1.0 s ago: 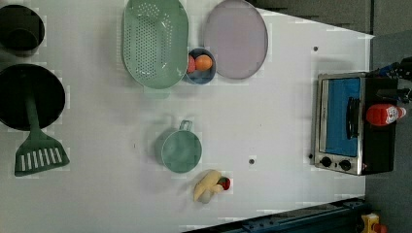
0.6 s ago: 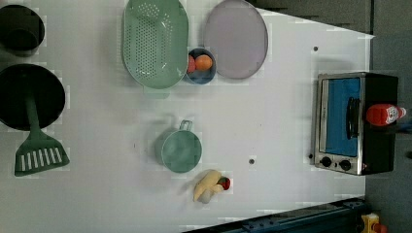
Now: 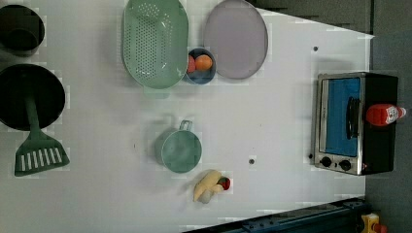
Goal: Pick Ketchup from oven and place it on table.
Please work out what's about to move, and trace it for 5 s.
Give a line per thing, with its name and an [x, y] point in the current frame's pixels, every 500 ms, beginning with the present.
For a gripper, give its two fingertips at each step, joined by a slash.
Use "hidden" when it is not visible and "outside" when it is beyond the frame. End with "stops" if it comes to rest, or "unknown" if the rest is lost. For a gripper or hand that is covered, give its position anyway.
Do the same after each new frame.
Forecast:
red ketchup bottle: [384, 115] [384, 115] [384, 115] [384, 115] [385, 115] [393, 112] [409, 105] [399, 69] [332, 84] [292, 100] [276, 108]
robot gripper: outside outside outside [394, 102]/[392, 132] [390, 104]/[390, 128] [390, 106]/[391, 126] outside [385, 66]/[390, 68] [321, 90]/[328, 91] [280, 106]/[287, 106] [264, 113]/[271, 113]

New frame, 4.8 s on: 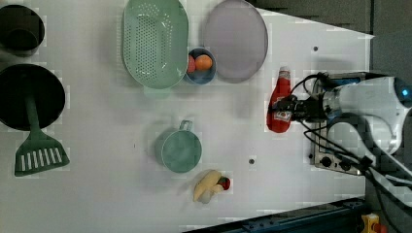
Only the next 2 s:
red ketchup bottle: [280, 104] [271, 115] [271, 116] stops
robot gripper: [268, 109]/[274, 109] [259, 118]/[266, 119] outside outside outside

